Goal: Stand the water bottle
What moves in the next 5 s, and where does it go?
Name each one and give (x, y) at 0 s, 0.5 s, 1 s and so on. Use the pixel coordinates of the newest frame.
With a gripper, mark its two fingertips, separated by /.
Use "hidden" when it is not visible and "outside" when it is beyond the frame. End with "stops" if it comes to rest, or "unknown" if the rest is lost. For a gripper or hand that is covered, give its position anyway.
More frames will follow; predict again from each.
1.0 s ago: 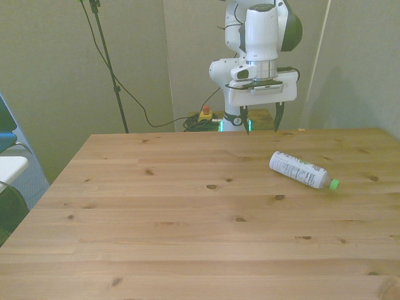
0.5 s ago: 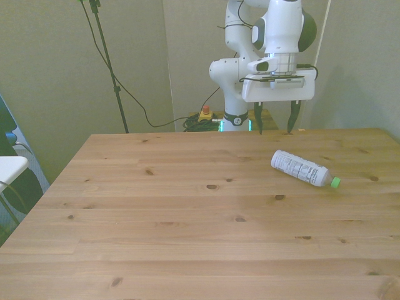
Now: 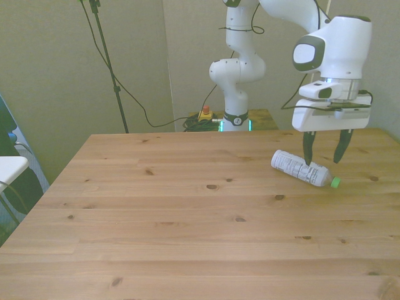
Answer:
white-labelled water bottle with green cap: (303, 169) (303, 169) (303, 169) (303, 169) (304, 168) (303, 167) (316, 164) (309, 155) (289, 152) (271, 165) (265, 178)
white robot gripper with black fingers: (308, 166)/(336, 163) (321, 179)/(347, 174) (327, 187)/(351, 182) (324, 188)/(345, 183) (324, 188)/(340, 185) (323, 188)/(336, 187) (334, 175)/(349, 174) (316, 133)/(334, 135) (289, 121)/(306, 122) (267, 136)/(283, 137) (259, 151)/(276, 152)

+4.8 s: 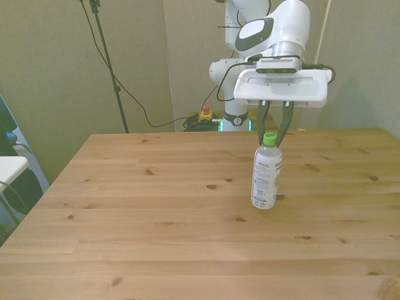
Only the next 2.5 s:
white-labelled water bottle with green cap: (266, 174) (263, 184) stops
white robot gripper with black fingers: (261, 146)/(277, 147) (258, 158)/(274, 161) (259, 158)/(277, 161) (261, 143)/(293, 145) (265, 126)/(304, 125) (273, 108)/(308, 103)

